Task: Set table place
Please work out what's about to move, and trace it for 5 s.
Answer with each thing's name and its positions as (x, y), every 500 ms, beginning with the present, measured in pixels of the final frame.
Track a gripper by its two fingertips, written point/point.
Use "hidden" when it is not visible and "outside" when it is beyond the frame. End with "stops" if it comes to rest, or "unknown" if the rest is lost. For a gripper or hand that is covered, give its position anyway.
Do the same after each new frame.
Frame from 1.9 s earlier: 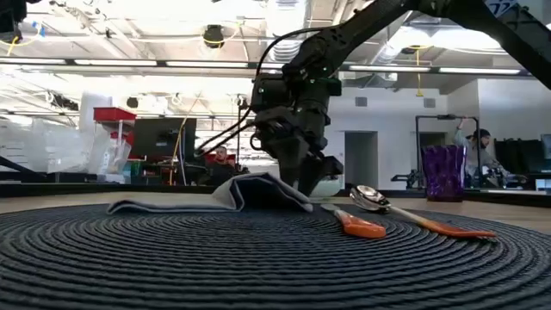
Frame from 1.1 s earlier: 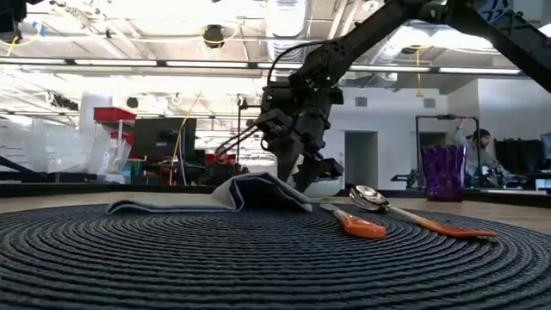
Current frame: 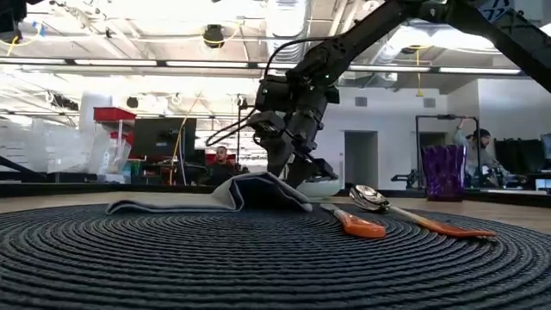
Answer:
grey cloth napkin: (226, 195) (226, 195) (226, 195) (225, 196) (225, 193) (226, 184) (220, 174) (207, 179) (202, 184) stops
right gripper: (270, 185)/(285, 193) (274, 189)/(288, 195) (283, 193)/(288, 195) (272, 183)/(276, 184) (253, 166)/(256, 167) (227, 140)/(231, 142) (187, 108)/(191, 111) (175, 109)/(181, 124) (229, 140)/(237, 153) (287, 174)/(295, 179) (271, 174)/(282, 183)

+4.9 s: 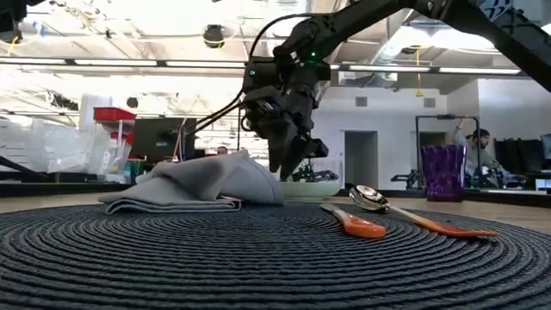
grey cloth napkin: (202, 184) (202, 184) (202, 184) (200, 183) (190, 179) (181, 175) (170, 179) (162, 194) stops
right gripper: (272, 172)/(282, 181) (269, 180)/(281, 189) (263, 185)/(276, 194) (252, 183)/(266, 192) (220, 156)/(231, 163) (188, 128)/(195, 133) (164, 105)/(170, 113) (204, 125)/(217, 143) (226, 153)/(242, 172) (218, 170)/(234, 188) (212, 180)/(226, 198)

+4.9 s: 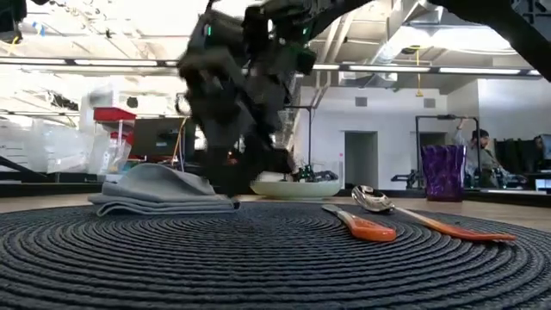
round black woven placemat: (263, 255) (266, 255) (269, 256) (270, 256) (270, 256) (270, 256) (270, 256) (275, 257) stops
orange-handled knife: (362, 225) (369, 225) (375, 226) (378, 226) (378, 226) (378, 226) (378, 226) (387, 228) stops
orange-handled spoon: (422, 219) (427, 219) (433, 219) (435, 220) (435, 220) (435, 220) (435, 220) (443, 221) stops
right gripper: (211, 179)/(226, 198) (215, 185)/(226, 197) (218, 191)/(226, 196) (226, 182)/(231, 184) (234, 168)/(238, 170) (233, 171)/(238, 172) (226, 183)/(231, 184) (205, 182)/(209, 184) (208, 187)/(212, 189) (204, 188)/(208, 190) (186, 169)/(190, 172)

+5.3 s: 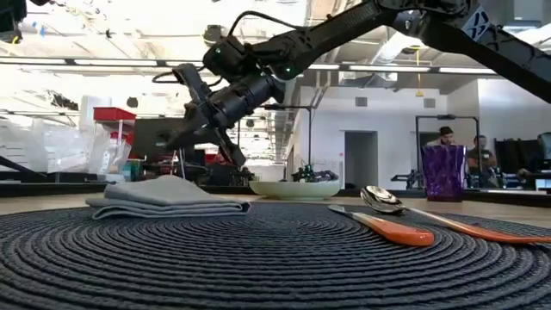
right gripper: (165, 145)/(169, 148) (232, 148)/(237, 153) (211, 148)/(222, 164) (211, 136)/(227, 152) (265, 52)/(284, 73) (308, 3)/(322, 22) outside outside outside outside outside
left gripper: outside outside outside outside (144, 76)/(139, 84) (147, 88)/(139, 105) (136, 110)/(119, 136) (101, 95)/(85, 119) (109, 136)/(89, 155) (122, 165)/(102, 180) (135, 183)/(111, 193)

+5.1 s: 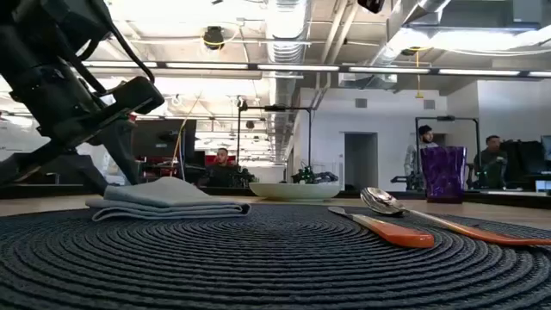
grey cloth napkin: (164, 200) (152, 201) (147, 201) (109, 201) (109, 201) (104, 201) (78, 202) (73, 202) stops
orange-handled knife: (387, 228) (387, 228) (385, 229) (376, 229) (376, 229) (380, 229) (398, 231) stops
orange-handled spoon: (443, 221) (443, 221) (442, 221) (431, 221) (431, 221) (433, 221) (442, 222) stops
right gripper: outside outside outside outside outside outside outside outside (331, 7)/(333, 30) (310, 29)/(318, 52) (300, 92)/(308, 105)
left gripper: (138, 187)/(113, 195) (123, 192)/(102, 196) (103, 194)/(94, 196) (37, 190)/(29, 191) (48, 164)/(42, 166) (118, 172)/(112, 174) (87, 194)/(80, 195) (52, 186)/(45, 187) (28, 185)/(20, 186) (32, 184)/(24, 185) (32, 183)/(25, 184)

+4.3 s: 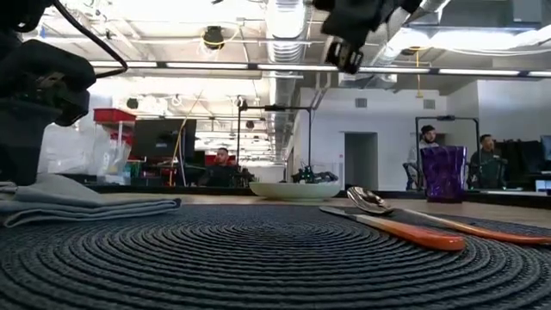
grey cloth napkin: (73, 202) (73, 202) (73, 202) (73, 202) (73, 202) (75, 202) (80, 200) (87, 197) (95, 194) stops
round black woven placemat: (275, 260) (275, 260) (275, 260) (275, 260) (275, 260) (276, 260) (276, 258) (279, 252) (289, 241) (291, 239) (295, 235)
orange-handled knife: (401, 231) (401, 231) (401, 231) (401, 231) (401, 231) (405, 231) (403, 227) (393, 222) (380, 217) (378, 216) (374, 214)
orange-handled spoon: (444, 222) (444, 222) (444, 222) (444, 222) (444, 222) (446, 222) (440, 219) (425, 214) (410, 210) (407, 209) (403, 208)
pale green plate: (295, 189) (295, 189) (295, 189) (295, 189) (295, 189) (295, 189) (295, 189) (298, 189) (305, 187) stops
right gripper: (313, 4)/(322, 30) (304, 67)/(312, 84) (295, 129)/(302, 137) (280, 181)/(286, 182) (271, 192)/(277, 193) (281, 202)/(287, 202) (287, 205)/(293, 205) (292, 204)/(298, 204) (299, 203)/(305, 203) (300, 202)/(306, 202) (297, 186)/(301, 186)
left gripper: (32, 184)/(24, 185) (32, 184)/(24, 185) (32, 183)/(25, 184) (33, 182)/(25, 183) (34, 182)/(26, 183) (34, 182)/(27, 183) (34, 182)/(27, 183) (26, 170)/(20, 171) (6, 140)/(3, 143) (89, 109)/(84, 112) (148, 154)/(142, 157)

